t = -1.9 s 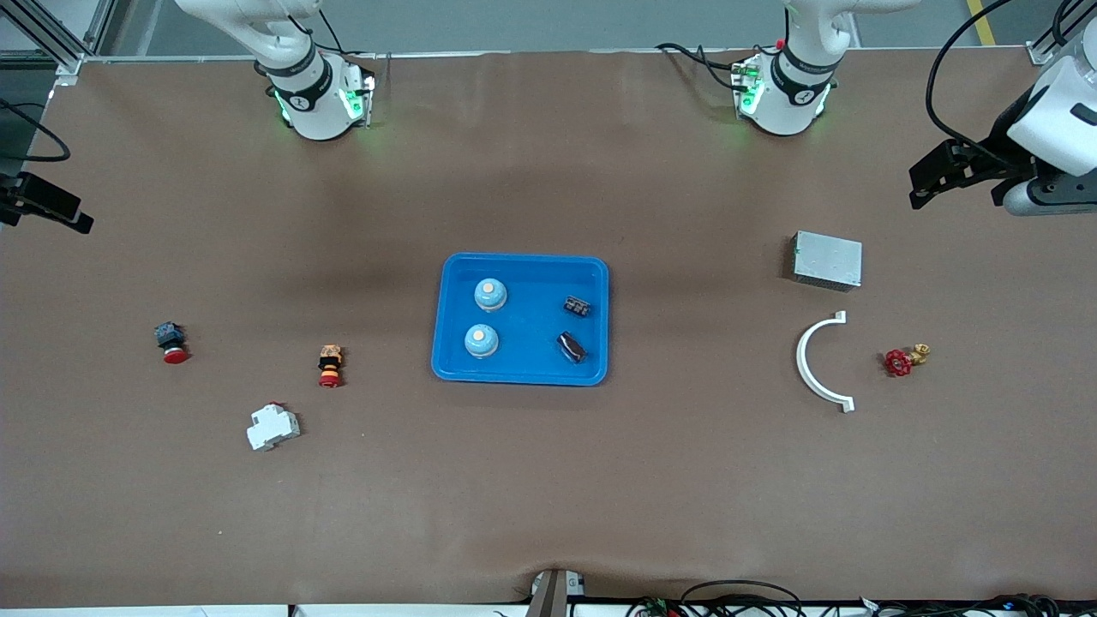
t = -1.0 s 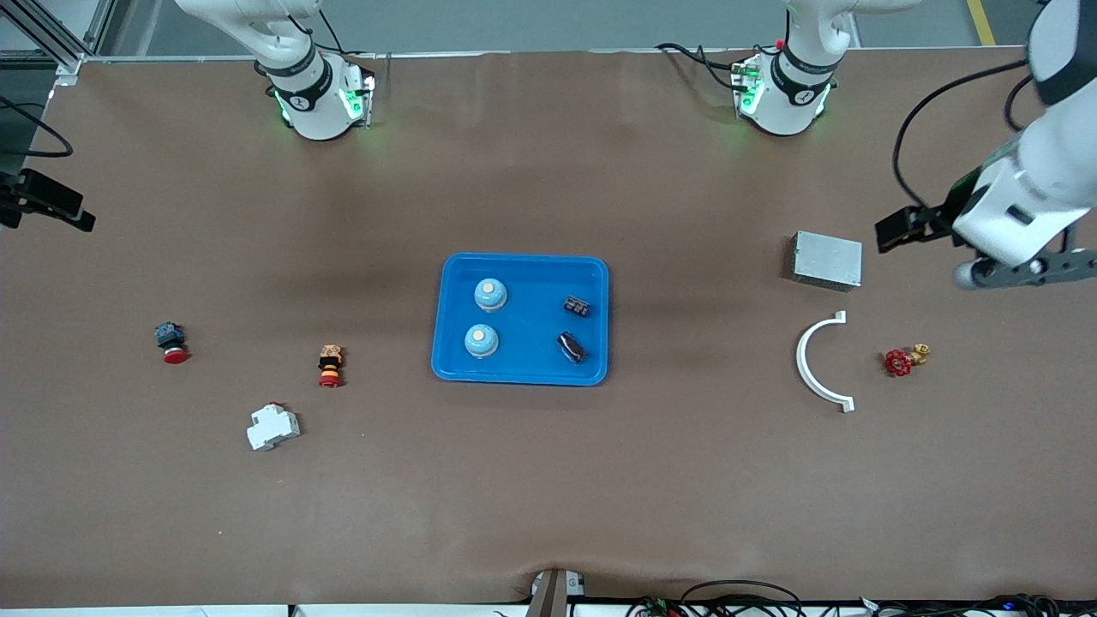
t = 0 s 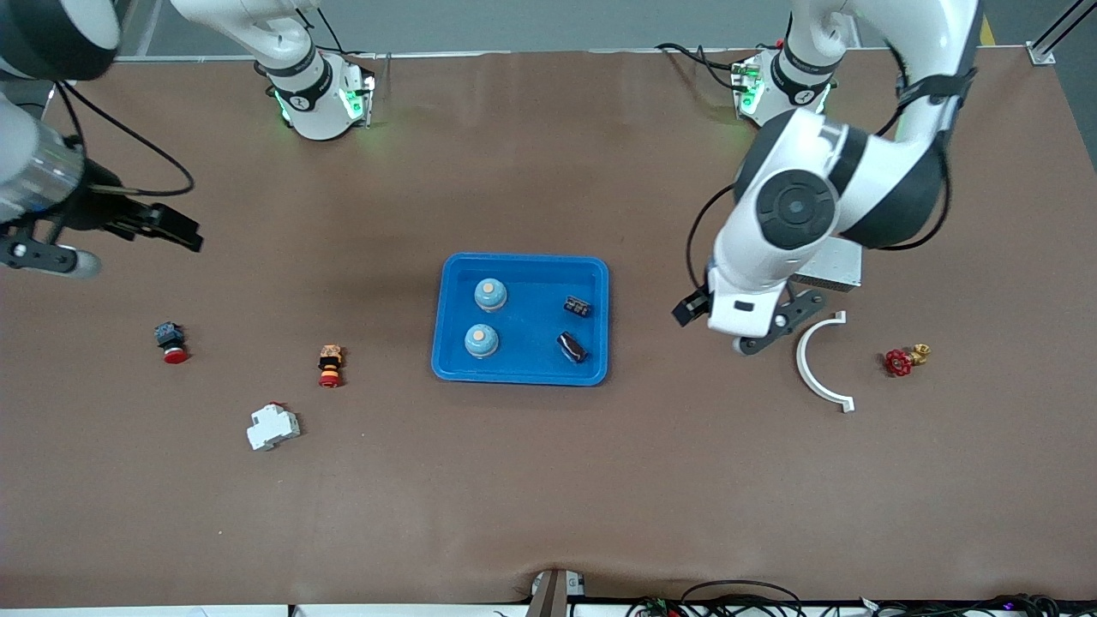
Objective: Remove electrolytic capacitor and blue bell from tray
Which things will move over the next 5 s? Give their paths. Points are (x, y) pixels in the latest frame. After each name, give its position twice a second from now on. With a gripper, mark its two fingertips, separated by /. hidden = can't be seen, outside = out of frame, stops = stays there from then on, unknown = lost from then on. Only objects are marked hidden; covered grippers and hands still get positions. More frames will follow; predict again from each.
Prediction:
blue bell: (482, 341) (482, 341) (482, 341) (482, 341) (482, 341) (482, 341) (482, 341) (482, 341) (482, 341) (458, 345) (383, 352)
robot's left gripper: (690, 315)/(736, 283) (625, 326)/(657, 287) (582, 317)/(601, 279) (574, 317)/(585, 290) (568, 320)/(579, 295) (577, 321)/(583, 306) (641, 340)/(645, 323) (746, 339)/(753, 322) (792, 330)/(801, 314) (801, 321)/(811, 306) (802, 318)/(812, 303)
robot's right gripper: (139, 235)/(200, 245) (277, 260)/(328, 279) (369, 305)/(412, 328) (421, 322)/(459, 344) (448, 322)/(485, 344) (457, 318)/(495, 339) (460, 323)/(497, 344) (465, 328)/(495, 344) (471, 332)/(496, 345) (455, 330)/(483, 343) (364, 343)/(395, 351)

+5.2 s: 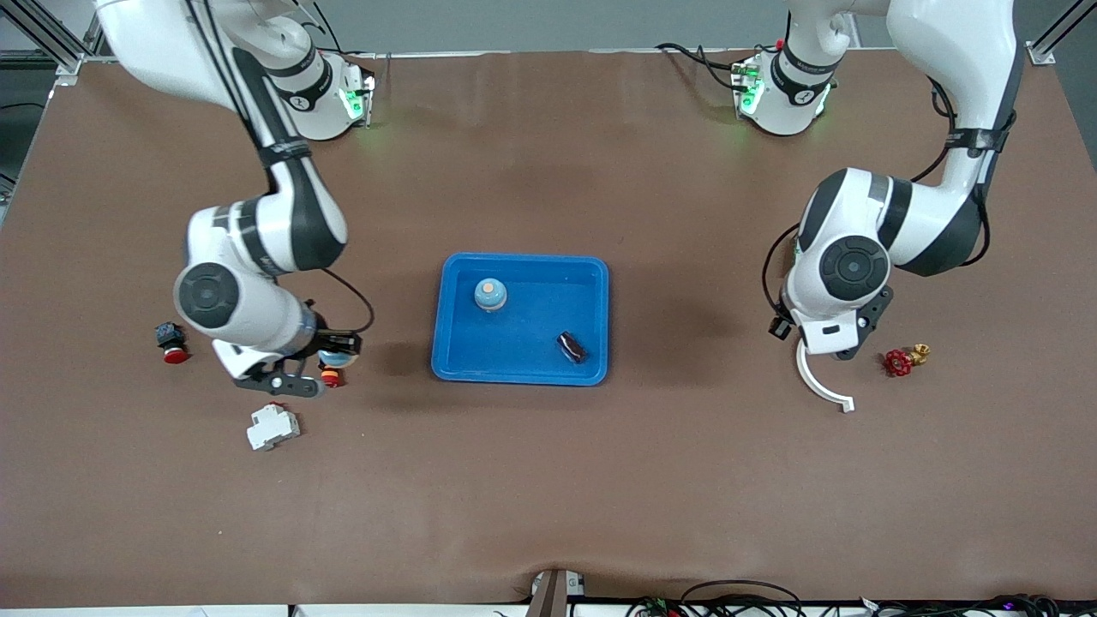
blue bell: (336, 355) (287, 351) (246, 347) (245, 342) (252, 346) (262, 347) stops
robot's left gripper: (782, 316)/(792, 300) (735, 328)/(742, 311) (714, 337)/(720, 320) (695, 339)/(701, 322) (707, 339)/(713, 322) (740, 338)/(746, 323) (754, 348)/(760, 333) (739, 362)/(752, 328) (642, 365)/(659, 320) (561, 371)/(576, 335) (553, 362)/(569, 335)
robot's right gripper: (319, 345)/(351, 349) (263, 345)/(295, 343) (222, 345)/(252, 339) (224, 341)/(254, 335) (234, 344)/(263, 339) (250, 347)/(278, 342) (246, 347)/(284, 342) (241, 350)/(284, 346) (257, 355)/(301, 353) (351, 332)/(394, 341) (399, 317)/(441, 331)

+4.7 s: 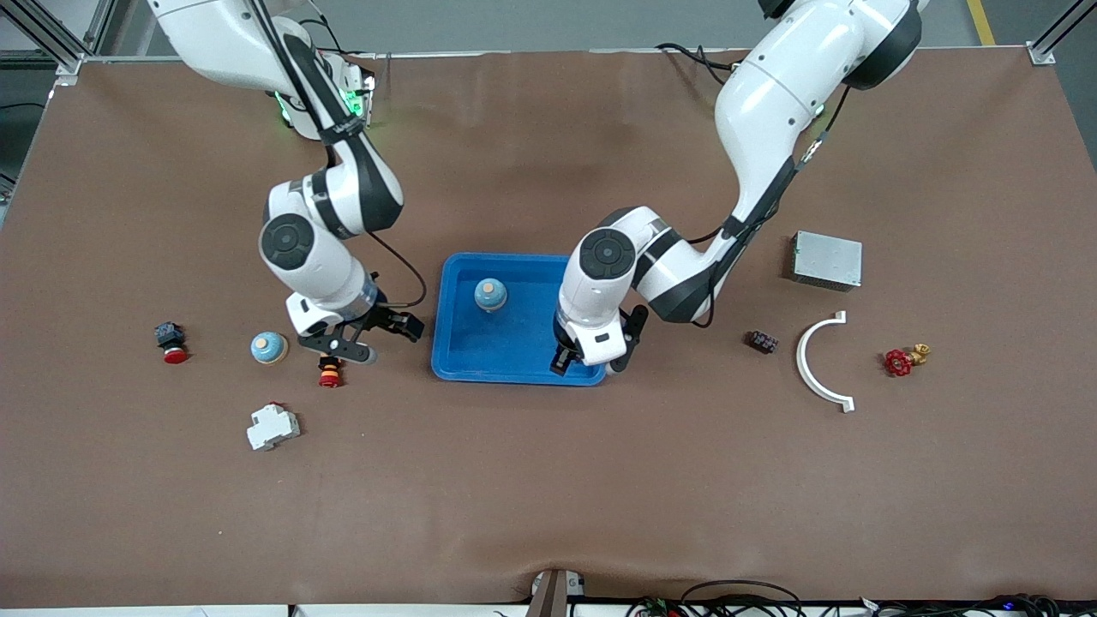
robot's left gripper: (559, 368)/(572, 341) (554, 362)/(570, 336) (559, 355)/(572, 334) (570, 347)/(579, 336) (635, 364)/(646, 352) (749, 368)/(762, 357) (817, 358)/(832, 350) (831, 357)/(845, 350) (841, 356)/(856, 350) (846, 376)/(890, 355) (889, 374)/(943, 348)
robot's right gripper: (371, 327)/(413, 337) (418, 314)/(459, 329) (451, 310)/(491, 327) (448, 300)/(487, 319) (472, 287)/(509, 308) (474, 286)/(511, 306) stops

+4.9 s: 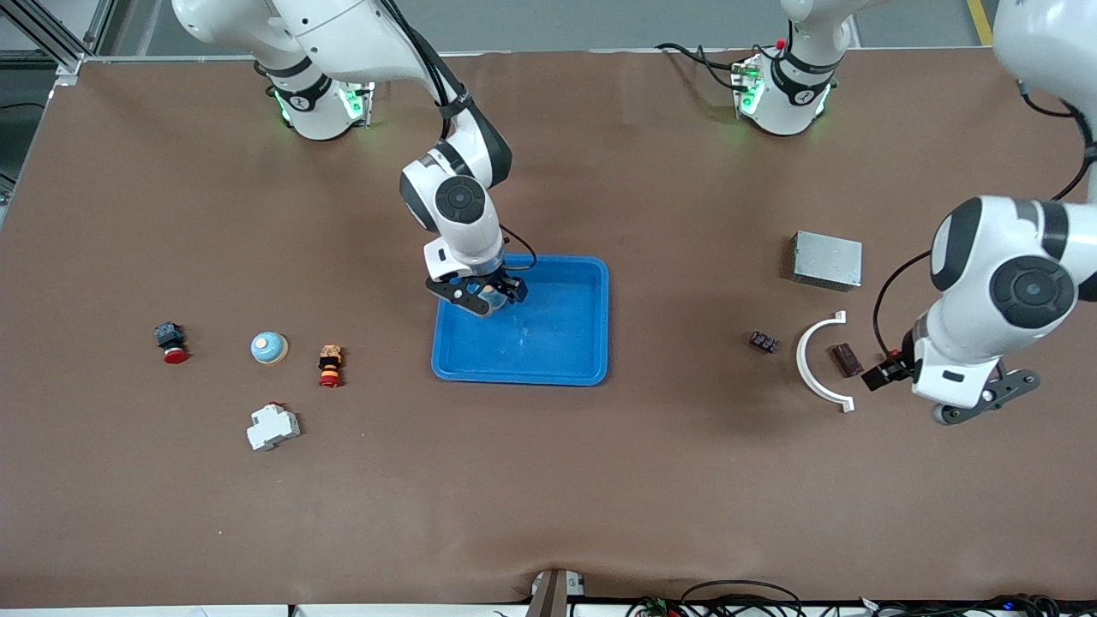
blue bell: (490, 295) (490, 295) (490, 295) (489, 295) (440, 318) (349, 345) (275, 362) (204, 378) (192, 389) (192, 395) (193, 399)
robot's left gripper: (878, 381)/(929, 356) (908, 356)/(971, 334) (931, 324)/(1005, 309) (951, 247)/(1024, 236) (956, 222)/(1029, 215) (942, 219)/(1016, 215) (931, 214)/(1005, 212) (929, 207)/(1002, 205) (931, 202)/(1005, 200) (934, 195)/(1008, 192) (935, 190)/(1011, 187)
robot's right gripper: (474, 281)/(512, 299) (474, 281)/(512, 298) (482, 286)/(506, 298) (481, 284)/(505, 296) (430, 304)/(459, 316) (332, 334)/(364, 341) (252, 354)/(286, 356) (182, 373)/(217, 370) (167, 385)/(200, 380) (172, 393)/(204, 387) (172, 400)/(203, 394)

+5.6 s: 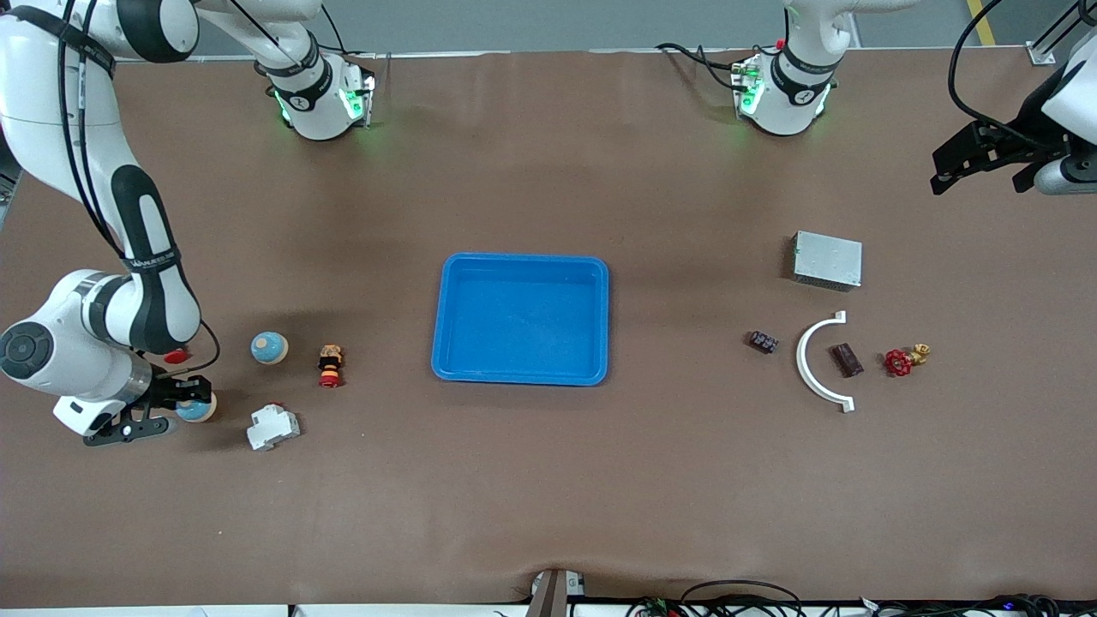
robot's left gripper: (936, 189)/(1012, 187) (936, 188)/(1012, 186) (937, 189)/(1012, 186) (931, 188)/(1007, 186) (928, 189)/(1003, 187) (923, 190)/(998, 188) (921, 190)/(996, 188) (922, 190)/(996, 188) (922, 190)/(996, 188) (916, 191)/(990, 190) (909, 194)/(986, 194)
robot's right gripper: (174, 405)/(205, 399) (174, 406)/(205, 400) (178, 408)/(208, 402) (170, 410)/(215, 402) (169, 410)/(216, 401) (157, 406)/(206, 400) (152, 373)/(206, 371) (101, 323)/(159, 328) (83, 288)/(143, 293) (50, 255)/(115, 261) (28, 239)/(97, 246)

